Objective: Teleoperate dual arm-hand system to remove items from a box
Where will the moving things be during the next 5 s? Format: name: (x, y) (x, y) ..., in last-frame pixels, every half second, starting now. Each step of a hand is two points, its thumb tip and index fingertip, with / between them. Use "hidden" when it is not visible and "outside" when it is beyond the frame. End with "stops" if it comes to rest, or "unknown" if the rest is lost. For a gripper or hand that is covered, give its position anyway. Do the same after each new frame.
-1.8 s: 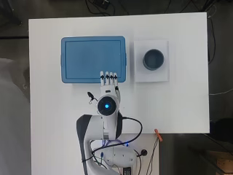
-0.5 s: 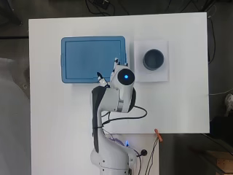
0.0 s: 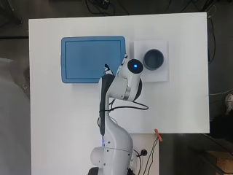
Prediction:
blue plastic lid: (94, 59) (94, 59) (94, 59) (94, 59) (94, 59) (93, 59) (90, 59) (86, 60) (77, 57) (70, 60) (55, 83)
white robot hand: (106, 65)/(126, 55) (115, 63)/(137, 58) (119, 66)/(143, 60) (120, 66)/(142, 61) (118, 64)/(138, 61) (114, 61)/(131, 56) (110, 61)/(124, 56) (105, 64)/(118, 57) (94, 61)/(104, 53) (83, 64)/(89, 54) (68, 65)/(67, 57)

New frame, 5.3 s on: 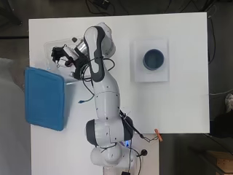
blue plastic lid: (45, 99) (24, 118) (26, 114) (28, 113) (30, 112) (31, 109) stops
white robot hand: (58, 66)/(53, 59) (45, 82)/(39, 77) (40, 102)/(34, 93) (24, 108)/(23, 93) (38, 84)/(46, 69) (54, 67)/(68, 50) (65, 62)/(77, 48) (70, 61)/(81, 48) (71, 61)/(80, 49) (71, 61)/(78, 51) (72, 61)/(78, 53)

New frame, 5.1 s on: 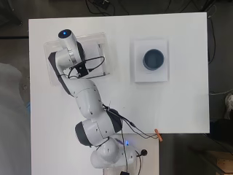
white robot hand: (72, 61)/(78, 53) (74, 61)/(77, 55) (74, 61)/(76, 55) (77, 59)/(78, 53) (90, 61)/(91, 53) (108, 57)/(110, 49) (128, 50)/(129, 44) (145, 49)/(147, 44) (154, 54)/(158, 49) (151, 55)/(157, 47) (147, 55)/(156, 44)

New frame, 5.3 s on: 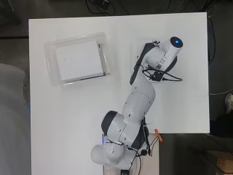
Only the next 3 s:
white robot hand: (146, 55)/(155, 43) (141, 54)/(151, 40) (137, 52)/(146, 38) (123, 50)/(135, 33) (98, 52)/(111, 31) (85, 59)/(98, 38) (81, 62)/(94, 42)

